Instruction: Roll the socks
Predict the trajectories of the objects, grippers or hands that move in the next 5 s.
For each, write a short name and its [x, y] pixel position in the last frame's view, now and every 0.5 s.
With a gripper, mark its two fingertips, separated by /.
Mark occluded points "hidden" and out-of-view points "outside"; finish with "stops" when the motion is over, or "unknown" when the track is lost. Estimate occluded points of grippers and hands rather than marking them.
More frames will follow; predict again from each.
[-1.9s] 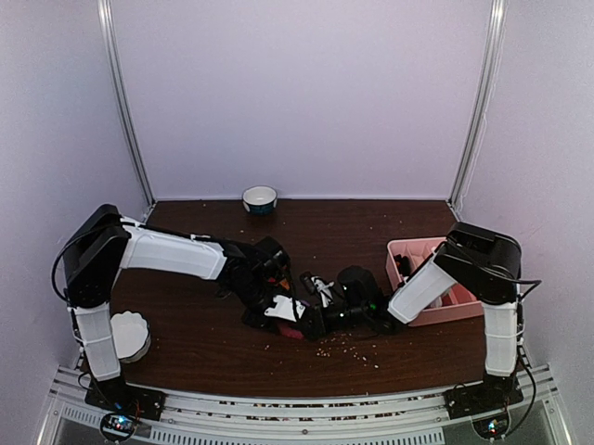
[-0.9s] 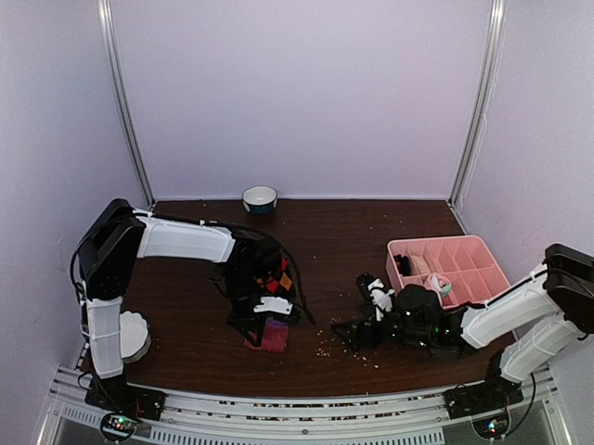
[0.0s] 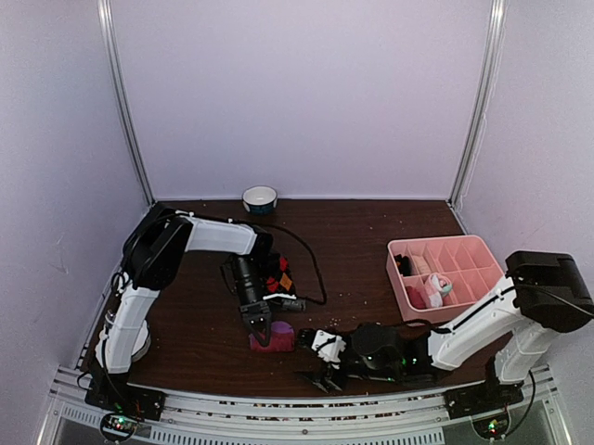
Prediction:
magenta and purple sock: [273, 338] [272, 338] [270, 335] [274, 327] [273, 322] [278, 324] hidden [282, 318] [280, 305] [279, 300] [278, 296]
robot's left gripper: [266, 345]/[266, 345] [265, 344]/[266, 345] [261, 331]/[260, 340] [260, 288]/[257, 320] [255, 261]/[255, 296] [272, 308]/[259, 339] [271, 313]/[265, 328] [275, 313]/[273, 316] [269, 298]/[267, 300] [268, 293]/[266, 295] [268, 286]/[266, 288]
robot's right gripper: [296, 372]/[307, 341] [275, 349]/[279, 332] [276, 339]/[277, 336] [280, 330]/[281, 328] [281, 325]/[282, 324] [282, 325]/[283, 325] [284, 324]/[286, 324] [303, 323]/[318, 318] [316, 290]/[342, 272] [317, 272]/[347, 256] [297, 284]/[318, 267]

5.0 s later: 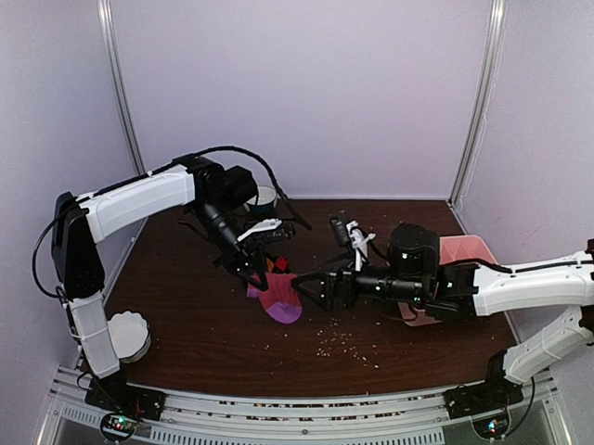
magenta and purple sock: [278, 296] [275, 294] [275, 288] [280, 268] [274, 270] [271, 271] [272, 270] [271, 261] [270, 262] [267, 265] [275, 263]
robot's left gripper: [268, 285]/[266, 288] [263, 287]/[261, 290] [268, 240]/[259, 263] [274, 245]/[268, 275] [275, 244]/[270, 275] [271, 240]/[267, 272] [261, 244]/[260, 261] [266, 246]/[265, 251] [273, 280]/[271, 282] [270, 282]/[268, 284] [269, 281]/[266, 283]
robot's right gripper: [292, 285]/[312, 268] [277, 291]/[282, 286] [282, 283]/[284, 282] [285, 260]/[288, 261] [278, 260]/[280, 262] [274, 255]/[275, 258] [266, 260]/[267, 263] [282, 241]/[296, 255] [287, 266]/[317, 241] [259, 278]/[286, 247] [269, 256]/[274, 251]

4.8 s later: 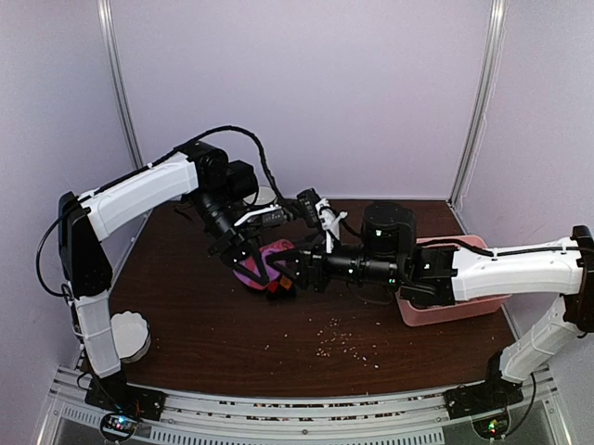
magenta and purple sock: [265, 263] [294, 263] [432, 229] [442, 252] [444, 260] [446, 264] [446, 264] hidden [446, 264] [446, 264] hidden
robot's left gripper: [269, 282]/[266, 283] [265, 269]/[251, 285] [164, 221]/[182, 249] [174, 249]/[187, 274] [174, 253]/[186, 279] [172, 250]/[183, 275] [166, 245]/[181, 270] [154, 253]/[170, 279] [154, 256]/[169, 282] [158, 262]/[172, 287] [158, 266]/[171, 291]
robot's right gripper: [268, 259]/[278, 249] [302, 254]/[304, 252] [435, 223]/[439, 223] [444, 246]/[447, 245] [441, 249]/[444, 248] [428, 230]/[446, 226] [340, 237]/[362, 229] [267, 303]/[284, 292] [277, 291]/[277, 291] [272, 245]/[287, 239] [276, 293]/[291, 285]

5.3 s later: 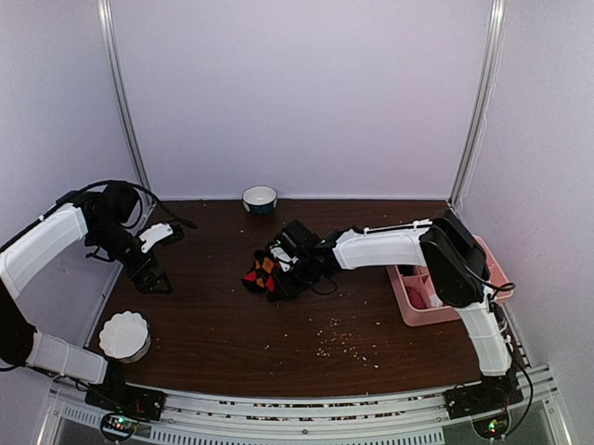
black argyle sock: [269, 276] [267, 281] [267, 283] [298, 228] [301, 244] [295, 285] [291, 311] [291, 311] [291, 311] [291, 311] [293, 305]
robot's left gripper: [158, 266]/[171, 291] [157, 266]/[170, 291] [157, 267]/[170, 292] [157, 267]/[170, 293] [157, 267]/[170, 293] [166, 265]/[174, 292] [201, 275]/[198, 302] [259, 332]/[247, 353] [272, 345]/[262, 360] [272, 346]/[267, 356] [270, 338]/[270, 339]
robot's right gripper: [277, 293]/[288, 287] [287, 296]/[287, 296] [280, 267]/[280, 267] [292, 203]/[292, 203] [297, 251]/[297, 251] [283, 329]/[295, 326] [296, 299]/[328, 290] [338, 283]/[372, 277] [351, 280]/[388, 270] [348, 302]/[381, 284] [328, 359]/[344, 328]

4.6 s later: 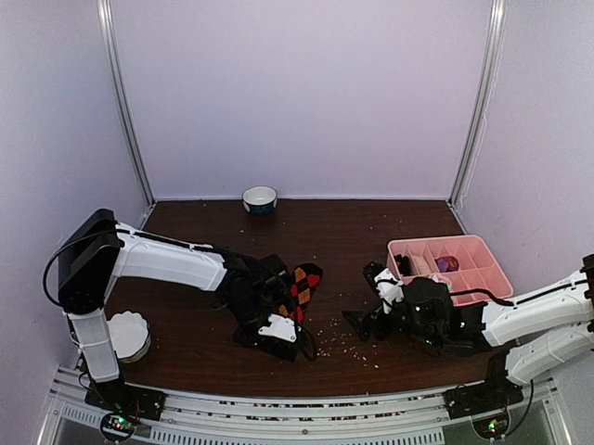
robot's left gripper: [271, 348]/[269, 351] [270, 335]/[270, 336] [267, 340]/[267, 340] [267, 339]/[266, 340] [266, 339]/[266, 340] [262, 321]/[255, 342] [235, 279]/[237, 308] [258, 297]/[248, 331] [269, 333]/[267, 340] [273, 327]/[269, 344] [278, 329]/[276, 338]
robot's right gripper: [343, 314]/[371, 290] [318, 371]/[330, 339] [287, 365]/[291, 344] [283, 350]/[285, 344] [281, 352]/[283, 344] [285, 353]/[285, 352] [284, 351]/[284, 350] [286, 343]/[287, 342] stops

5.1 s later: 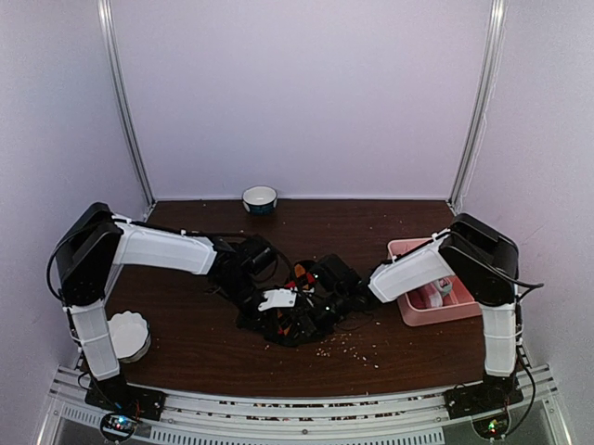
black argyle sock: [291, 304] [293, 303] [300, 301] [309, 295] [309, 295] [309, 295] [310, 294] [311, 294] [309, 293] stops
robot's left gripper: [277, 330]/[275, 337] [278, 331]/[275, 342] [285, 331]/[284, 332] [289, 313]/[285, 339] [257, 295]/[263, 320] [290, 316]/[288, 341] [299, 325]/[298, 334] [294, 328]/[294, 329] [291, 325]/[291, 326] [285, 332]/[285, 332] [285, 331]/[286, 332]
robot's right gripper: [287, 342]/[287, 342] [287, 342]/[287, 342] [294, 340]/[295, 340] [309, 332]/[310, 332] [309, 332]/[310, 332] [309, 332]/[310, 332] [309, 331]/[309, 331] [308, 330]/[310, 330] [320, 328]/[326, 327] [342, 290]/[372, 280] [318, 344]/[332, 312]

